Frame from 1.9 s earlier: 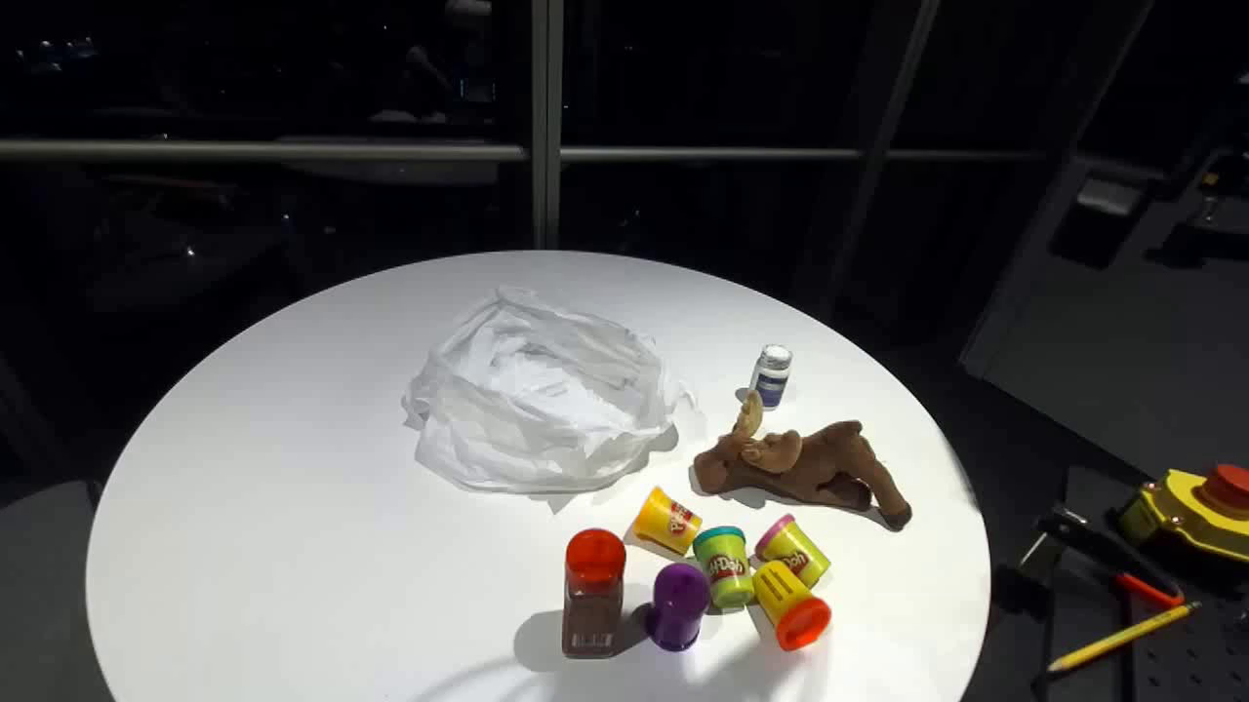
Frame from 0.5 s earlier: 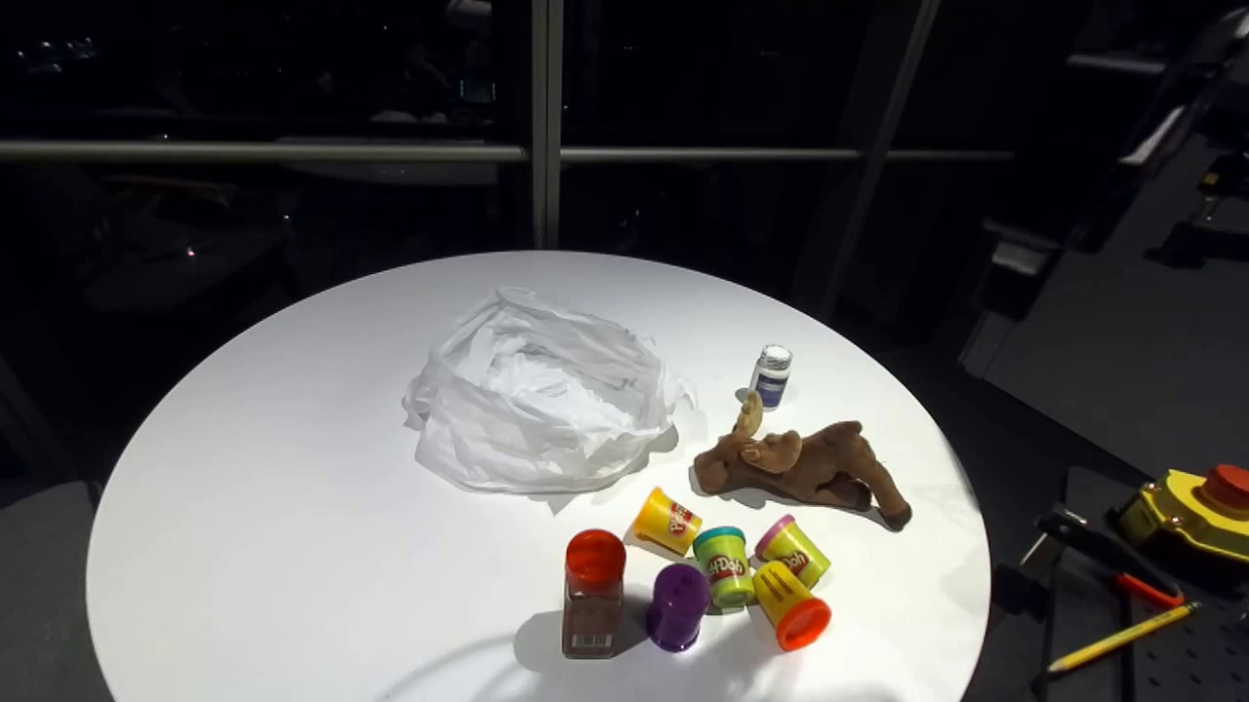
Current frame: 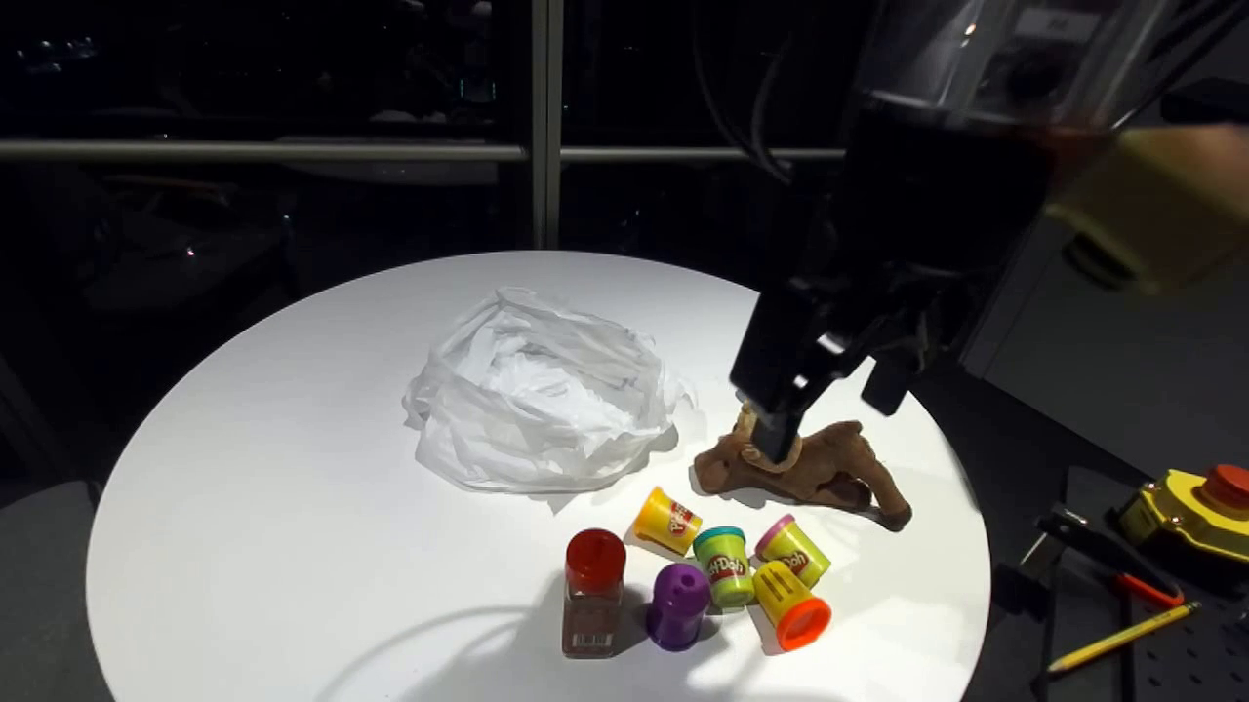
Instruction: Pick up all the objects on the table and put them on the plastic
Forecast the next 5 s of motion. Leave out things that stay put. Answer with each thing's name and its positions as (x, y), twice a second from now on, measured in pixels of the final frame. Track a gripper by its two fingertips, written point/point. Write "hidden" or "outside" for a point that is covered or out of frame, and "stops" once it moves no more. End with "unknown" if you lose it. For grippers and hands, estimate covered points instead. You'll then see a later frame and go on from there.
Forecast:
spice jar with red lid: (593, 593) (593, 593) (593, 593) (593, 593) (593, 593) (593, 593) (593, 593) (593, 593) (596, 591) (615, 574) (624, 488)
gripper: (873, 401)/(774, 444) (733, 597)/(581, 626) (619, 658)/(464, 673) (635, 598)/(502, 611) (668, 495)/(558, 519) (672, 501)/(565, 531) (676, 507)/(570, 539) (657, 527)/(548, 566) (638, 548)/(542, 584) (622, 562)/(566, 582) (657, 454)/(604, 468)

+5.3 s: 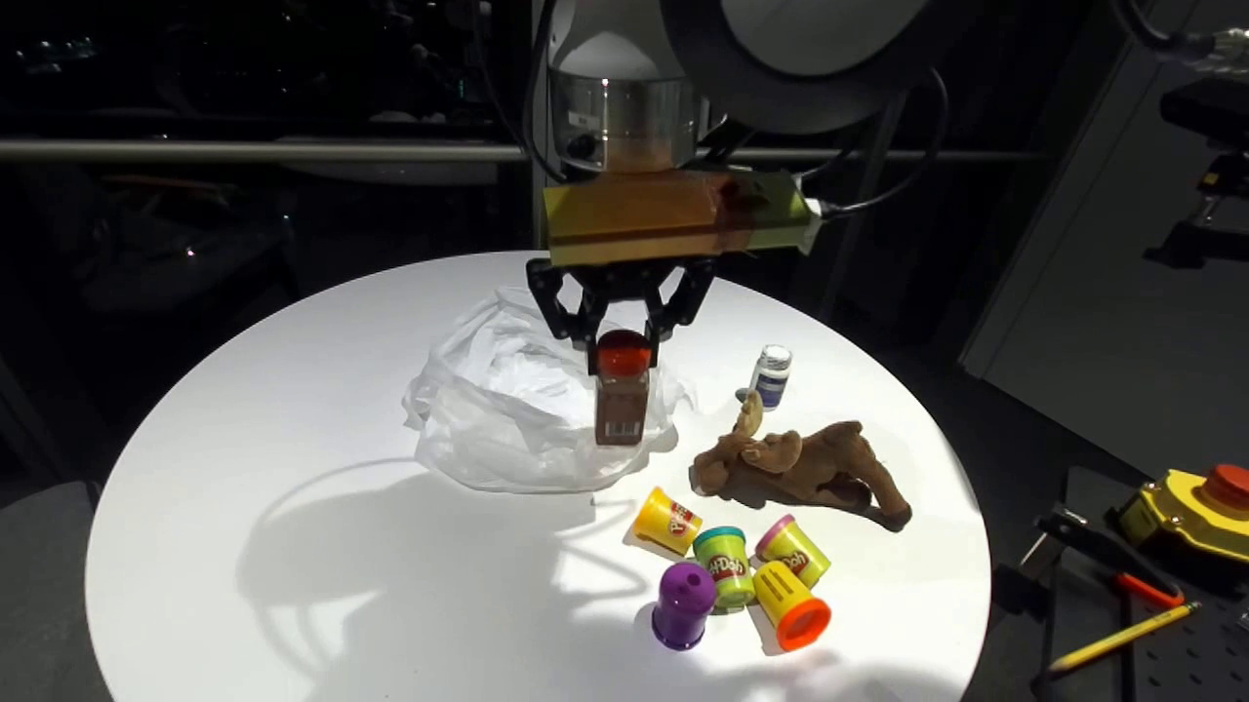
spice jar with red lid: (621, 388) (631, 349) (623, 355) (613, 373) stops
gripper: (646, 361)/(595, 368) (661, 323)/(618, 325) (646, 336)/(606, 336) (634, 358)/(597, 354) (629, 347)/(560, 342) (663, 321)/(570, 335) (751, 442)/(656, 479) (758, 524)/(664, 556) (746, 571)/(654, 603) (711, 580)/(620, 608) (693, 592)/(643, 606)

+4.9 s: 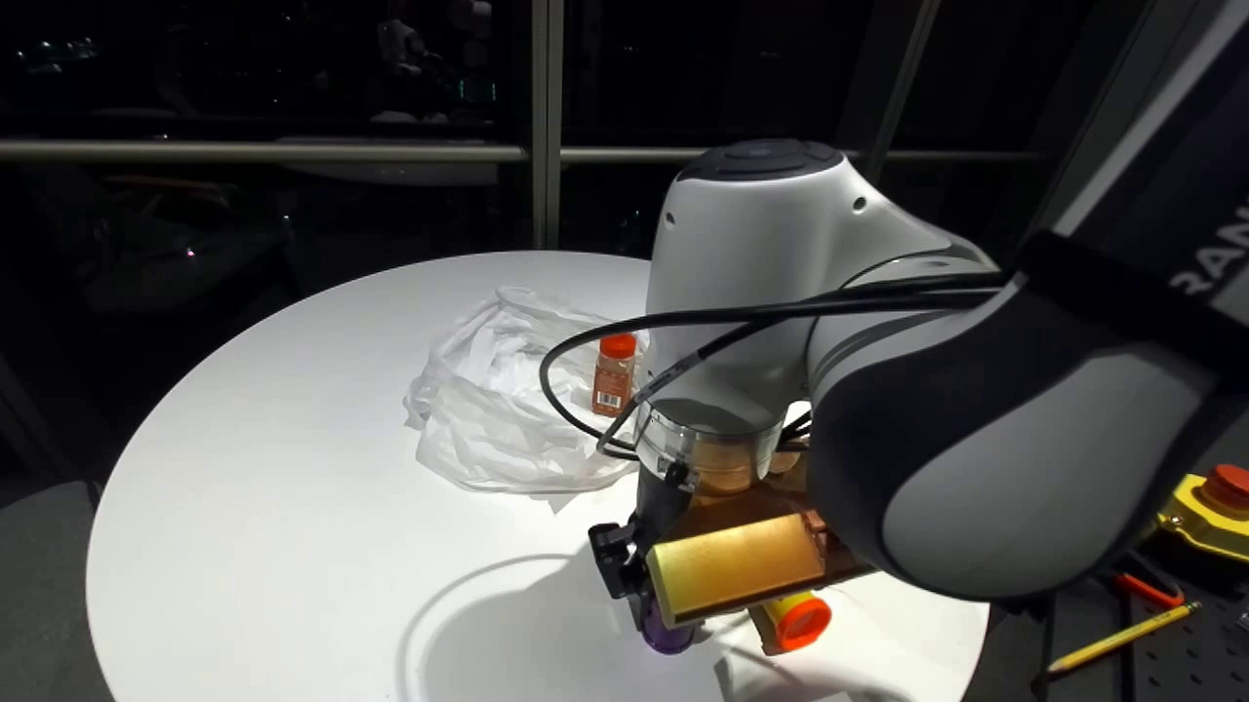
purple plastic tub: (671, 608) (683, 543) (619, 380) (573, 345) (560, 368) (560, 380) stops
gripper: (693, 593)/(642, 607) (707, 530)/(657, 546) (643, 369)/(595, 381) (595, 337)/(554, 341) (583, 357)/(539, 361) (568, 331)/(495, 336) (632, 312)/(548, 344) (756, 392)/(693, 460) (748, 386)/(684, 452) (747, 385)/(693, 456) (698, 444)/(660, 525)

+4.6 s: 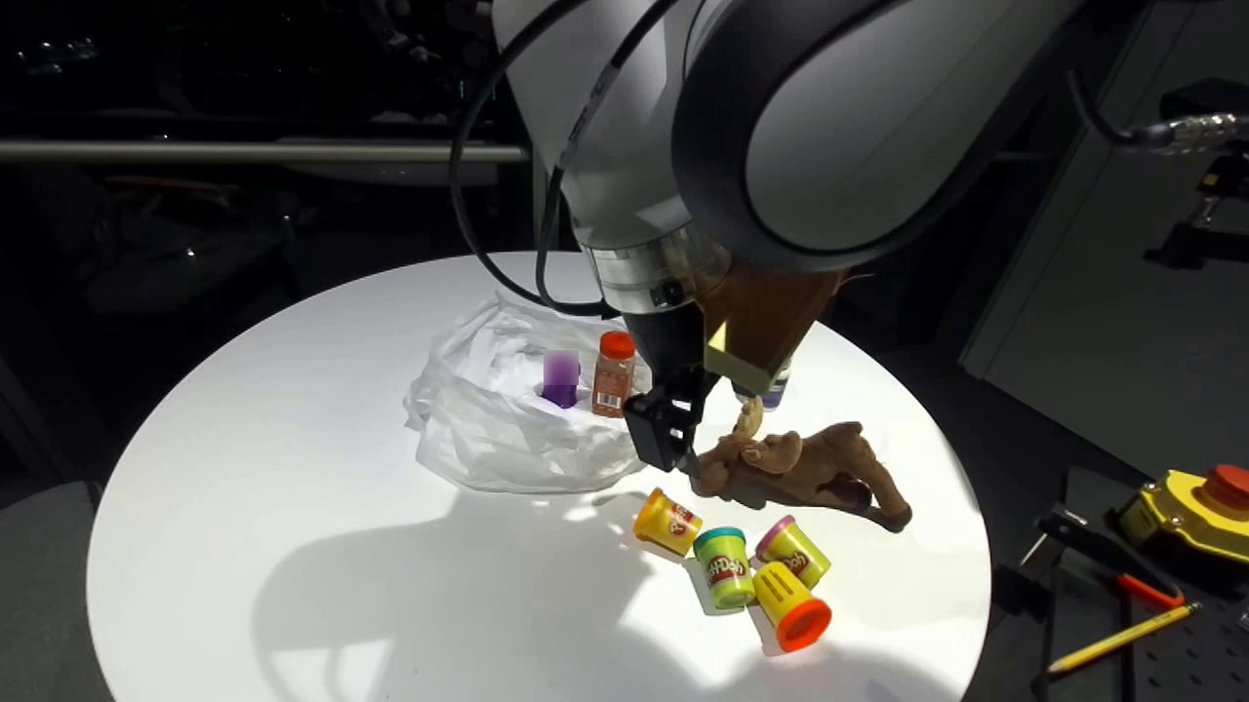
yellow Play-Doh tub with yellow lid: (667, 521) (667, 521) (667, 521) (666, 522) (658, 493) (644, 414) (613, 335) (563, 331) (521, 362) (512, 394) (502, 404)
gripper: (742, 391)/(693, 465) (697, 456)/(660, 538) (692, 485)/(657, 564) (689, 494)/(664, 549) (671, 510)/(654, 546) (668, 395)/(640, 424) (631, 304)/(600, 323) (586, 331)/(557, 345) (533, 358)/(502, 372) (541, 406)/(512, 422) (517, 387)/(450, 422)

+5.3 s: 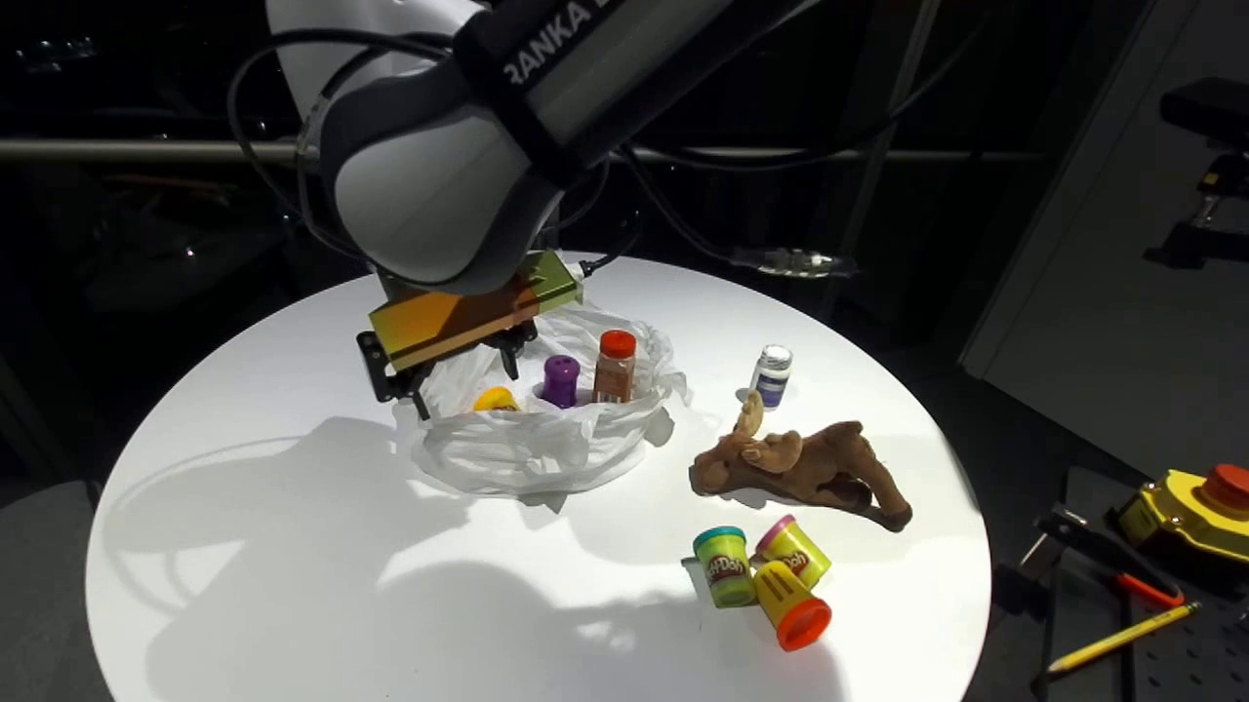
green Play-Doh tub with teal lid: (724, 567) (724, 567) (724, 567) (724, 567) (724, 567) (724, 567) (724, 567) (722, 571) (718, 558) (693, 477) (645, 345)
gripper: (509, 373)/(429, 410) (566, 419)/(474, 463) (678, 552)/(576, 591) (831, 607)/(724, 621) (841, 525)/(745, 546) (807, 522)/(720, 548) (770, 528)/(689, 559) (735, 547)/(662, 579) (723, 557)/(683, 574) (704, 465)/(661, 480) (662, 321)/(619, 330)

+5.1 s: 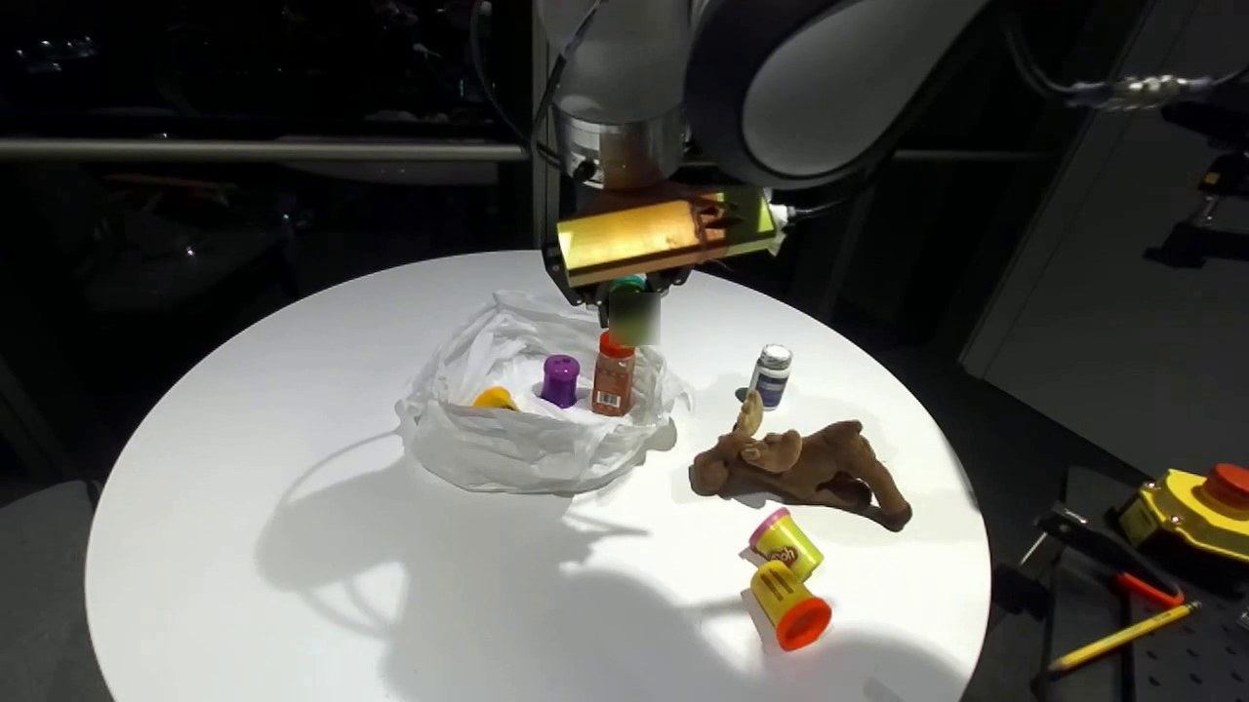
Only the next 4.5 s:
green Play-Doh tub with teal lid: (632, 310) (600, 384) (589, 411) stops
yellow Play-Doh tub with orange lid: (790, 606) (790, 606) (790, 606) (790, 606) (790, 606) (790, 606) (789, 608) (778, 587) (751, 516) (725, 445)
gripper: (647, 311)/(605, 320) (618, 383)/(582, 394) (611, 408)/(557, 430) (626, 405)/(541, 441) (737, 476)/(636, 526) (793, 540)/(705, 588) (796, 589)/(721, 644) (795, 612)/(732, 656) (793, 612)/(751, 635) (769, 497)/(726, 520)

